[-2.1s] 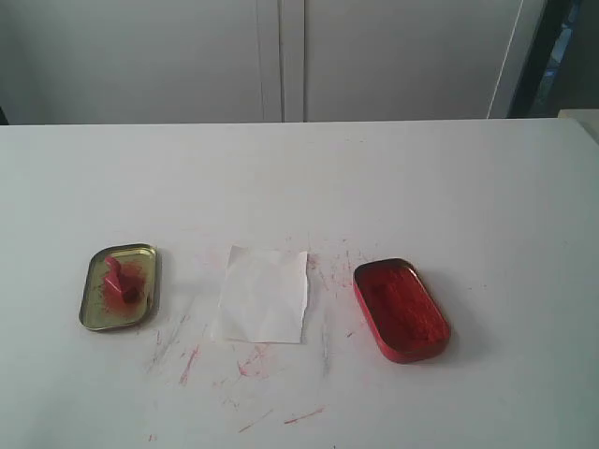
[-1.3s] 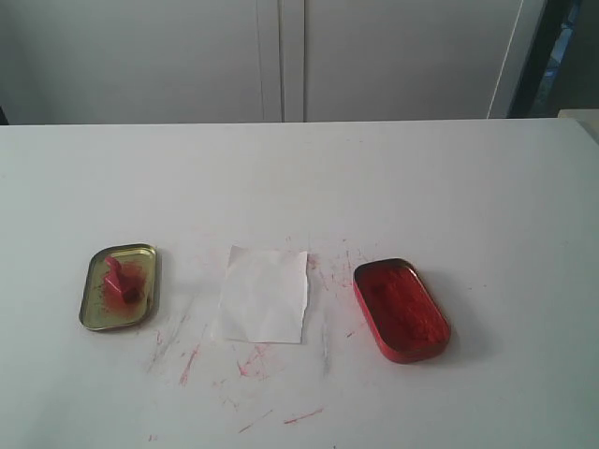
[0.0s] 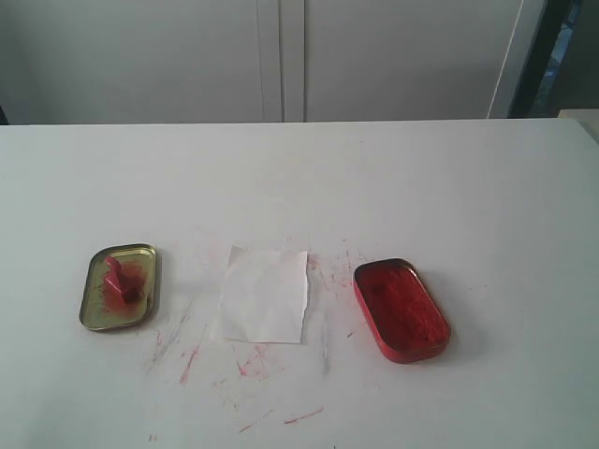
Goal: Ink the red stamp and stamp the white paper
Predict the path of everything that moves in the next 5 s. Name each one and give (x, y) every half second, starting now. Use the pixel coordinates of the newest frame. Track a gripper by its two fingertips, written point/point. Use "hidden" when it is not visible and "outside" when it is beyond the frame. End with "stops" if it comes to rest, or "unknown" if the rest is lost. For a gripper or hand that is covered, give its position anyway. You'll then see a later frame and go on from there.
robot's right gripper: outside outside (541, 72)/(541, 72) (267, 93)/(267, 93) (138, 181)/(138, 181) (95, 200)/(95, 200) (70, 271)/(91, 255) (71, 293)/(119, 245) (103, 290)/(137, 258) (89, 274)/(122, 244) (99, 279)/(125, 257)

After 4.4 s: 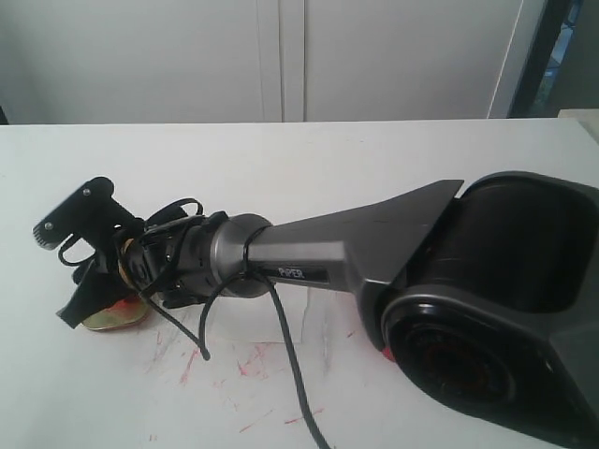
red stamp: hidden hidden hidden hidden hidden hidden (401, 232) (401, 240) (401, 253) (402, 267) (402, 279)
robot's right gripper: (88, 275)/(121, 245) (96, 281)/(127, 254) (102, 262)/(111, 254) (94, 191)/(106, 185) (195, 180)/(206, 172) (368, 167)/(381, 160) (392, 212)/(403, 205) (389, 222)/(399, 218) (399, 238)/(409, 235) (396, 256)/(405, 254) (397, 271)/(406, 269)

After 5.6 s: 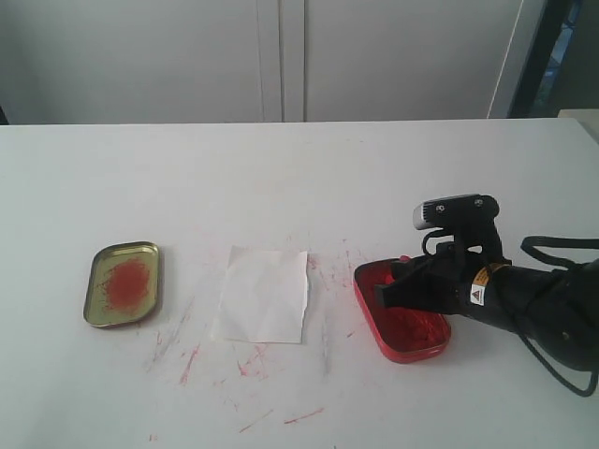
red stamp: (400, 282) (402, 284) (402, 287) (405, 285) (407, 282) (407, 282) (411, 283) (415, 277) (359, 265) (263, 255) (241, 265)
red ink tin: (402, 310) (402, 310) (402, 311) (404, 313) (404, 312) (403, 313) (406, 316) (409, 318) stops
robot's right gripper: (392, 278)/(401, 276) (392, 281)/(401, 279) (393, 281)/(402, 279) (399, 275)/(408, 272) (399, 272)/(409, 270) (400, 273)/(409, 271) (400, 274)/(410, 273) (406, 273)/(415, 272) (361, 247)/(369, 244) (239, 232)/(247, 226) (230, 260)/(238, 253)

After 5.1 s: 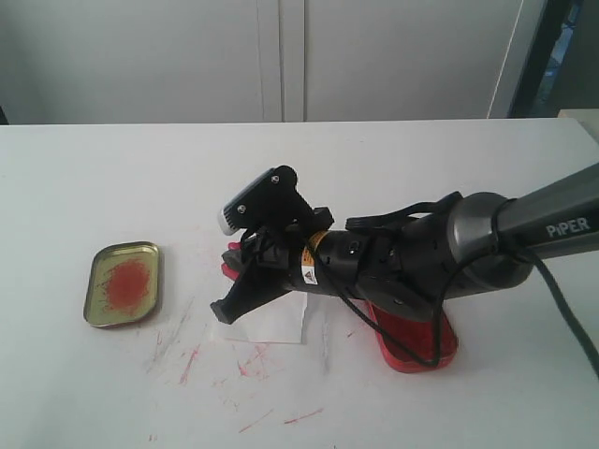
red stamp: (240, 268) (246, 265) (250, 271) (254, 277) (255, 278) (255, 275) (256, 271) hidden (265, 253) (260, 224) hidden
robot's right gripper: (231, 260)/(238, 253) (237, 256)/(245, 250) (246, 270)/(254, 266) (247, 270)/(255, 266) (247, 269)/(255, 265) (247, 269)/(255, 265) (250, 263)/(259, 259) (257, 267)/(265, 262) (253, 257)/(262, 252) (242, 208)/(251, 204) (126, 227)/(138, 221)

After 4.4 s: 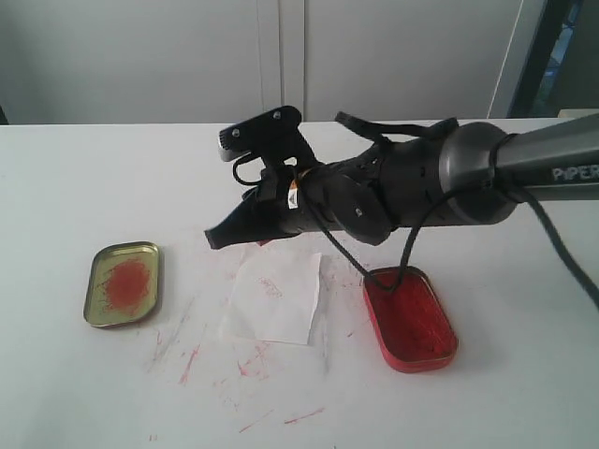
red stamp: (260, 224) hidden hidden hidden hidden hidden (138, 275) (183, 266) (181, 293) (134, 308) (139, 323)
robot's right gripper: (246, 216)/(255, 211) (151, 226)/(162, 219) (61, 185)/(75, 180) (32, 189)/(47, 186) (45, 220)/(58, 217) (101, 233)/(112, 231) (118, 262)/(129, 259) (181, 264)/(191, 261) (201, 273)/(211, 271) (131, 275)/(144, 274) (125, 312)/(134, 312)

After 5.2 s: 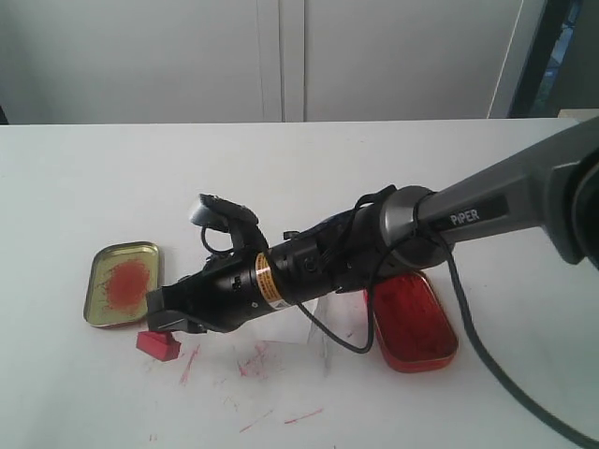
red stamp: (160, 338) (168, 347) (168, 347) (174, 341) (182, 336) stops
robot's right gripper: (148, 319)/(157, 318) (157, 322)/(166, 321) (158, 330)/(167, 329) (157, 320)/(177, 315) (156, 288)/(187, 279) (138, 208)/(163, 200) (267, 163)/(268, 163) (323, 183)/(323, 182) (335, 153)/(335, 153) outside outside

